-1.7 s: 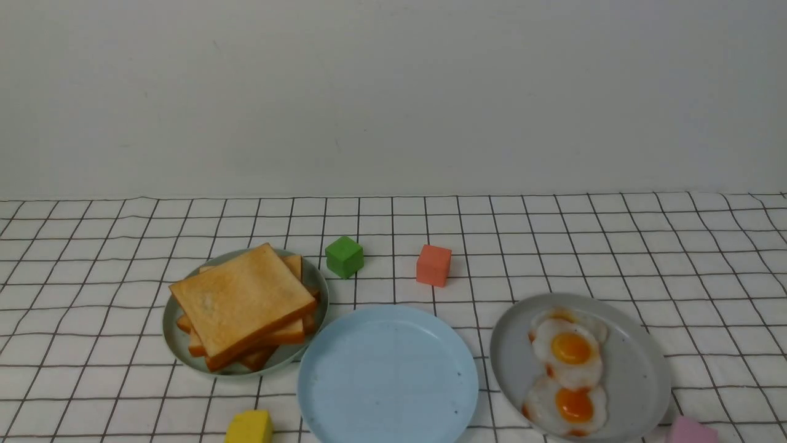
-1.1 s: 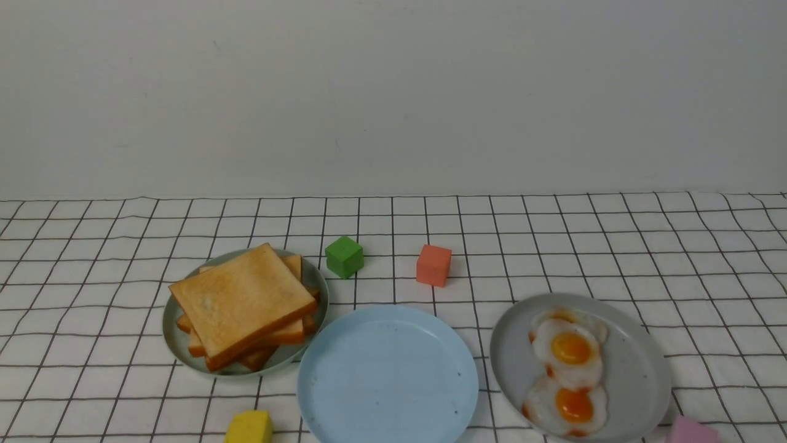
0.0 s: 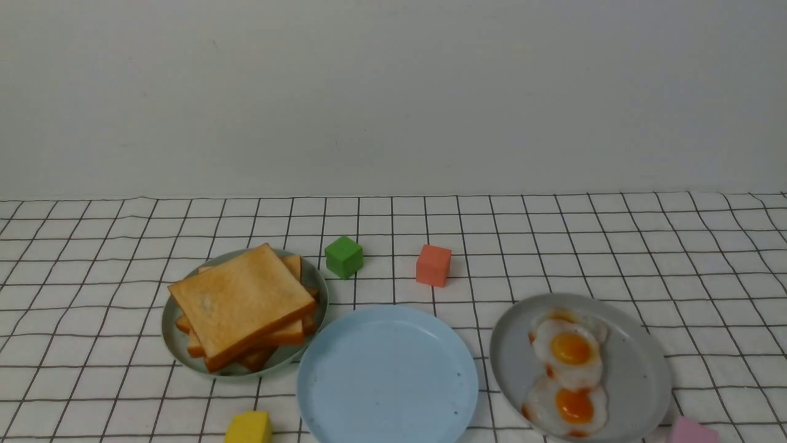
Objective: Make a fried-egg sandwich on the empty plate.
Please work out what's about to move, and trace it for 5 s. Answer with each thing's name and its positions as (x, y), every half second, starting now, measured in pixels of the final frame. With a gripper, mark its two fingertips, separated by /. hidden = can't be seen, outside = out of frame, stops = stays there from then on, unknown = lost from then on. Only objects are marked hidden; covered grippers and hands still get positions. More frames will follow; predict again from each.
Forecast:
toast slice: (242, 305) (242, 305) (242, 305) (242, 305) (242, 305) (243, 305) (244, 305) (247, 306) (237, 261) (365, 322) (378, 348)
robot's left gripper: outside outside (123, 291)/(149, 276) (132, 258)/(150, 242) (143, 294)/(173, 259) (172, 293)/(194, 260) (176, 294)/(190, 274) (186, 294)/(190, 288) (173, 237)/(176, 234) (311, 269)/(313, 268) (331, 308)/(337, 306)
robot's right gripper: outside outside (761, 251)/outside (656, 295)/(680, 293) (654, 288)/(678, 285) (653, 277)/(678, 274) (653, 276)/(678, 273) (653, 276)/(677, 274) (653, 282)/(677, 279) stops

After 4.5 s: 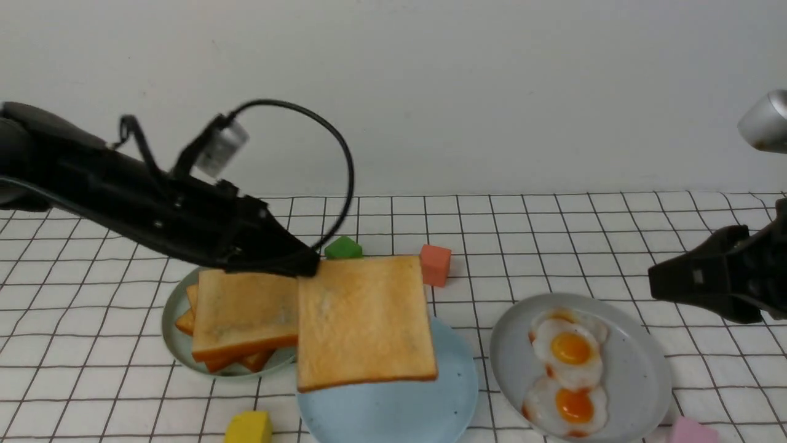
toast slice: (365, 322) (378, 348) (387, 371) (387, 383) stops
fried egg: (568, 353) (568, 353) (568, 353) (568, 353) (568, 353) (568, 353) (567, 352) (558, 331) (528, 310) (434, 343) (378, 362)
robot's left gripper: (311, 269)/(313, 268) (331, 308)/(337, 306) (312, 282)/(351, 273) (264, 191)/(300, 192) (303, 377)/(303, 377) (303, 366)/(303, 366) (304, 370)/(304, 370) (304, 376)/(304, 376) (279, 422)/(279, 422) (215, 412)/(215, 412) (235, 344)/(236, 345)
robot's right gripper: (650, 283)/(674, 281) (649, 283)/(674, 281) (649, 279)/(674, 276) (657, 294)/(681, 291) (641, 340)/(668, 343) (593, 340)/(614, 346) (588, 345)/(608, 350) (595, 353)/(598, 354) (538, 295)/(541, 295) (395, 327)/(404, 325) (401, 284)/(443, 269)

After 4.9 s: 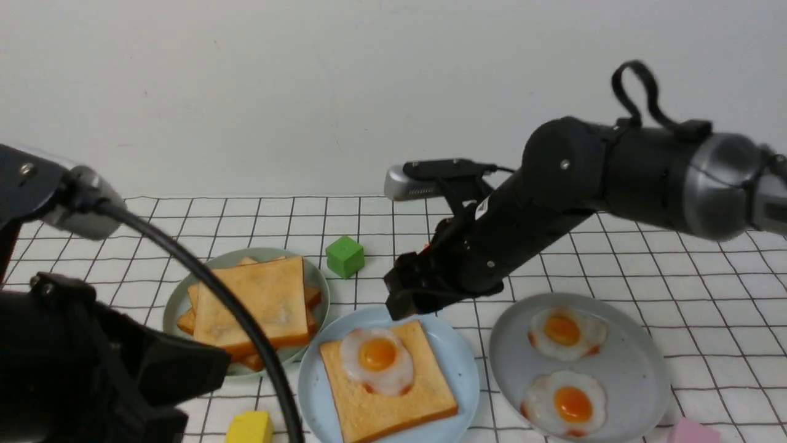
toast slice: (251, 309) (251, 309) (251, 309) (251, 309) (251, 309) (270, 300) (328, 311) (379, 360) (390, 377) stops
robot's left gripper: (218, 368)/(220, 369) (253, 256)/(253, 256) (162, 290)/(177, 280) (189, 294)/(214, 280) (200, 301)/(221, 288) (213, 295)/(214, 294) (318, 309)/(319, 308) (323, 341)/(326, 339) (307, 354)/(347, 332) (278, 270)/(289, 265) outside
robot's right gripper: (393, 312)/(432, 300) (492, 263)/(539, 239) (541, 350)/(586, 320) (540, 346)/(586, 316) (539, 346)/(585, 316) (542, 352)/(587, 321) (541, 351)/(587, 320) (545, 350)/(591, 318) (547, 349)/(592, 317) (630, 261)/(630, 261) (725, 353)/(725, 353)

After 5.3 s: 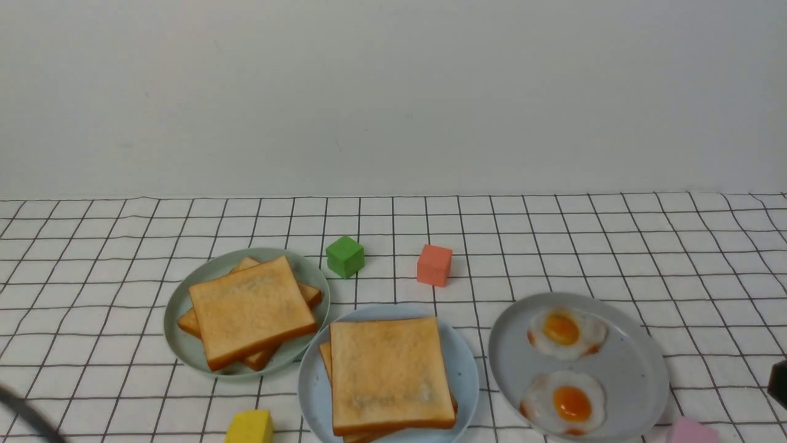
robot's right gripper: (777, 380)/(778, 379) outside outside outside outside outside outside outside outside stops

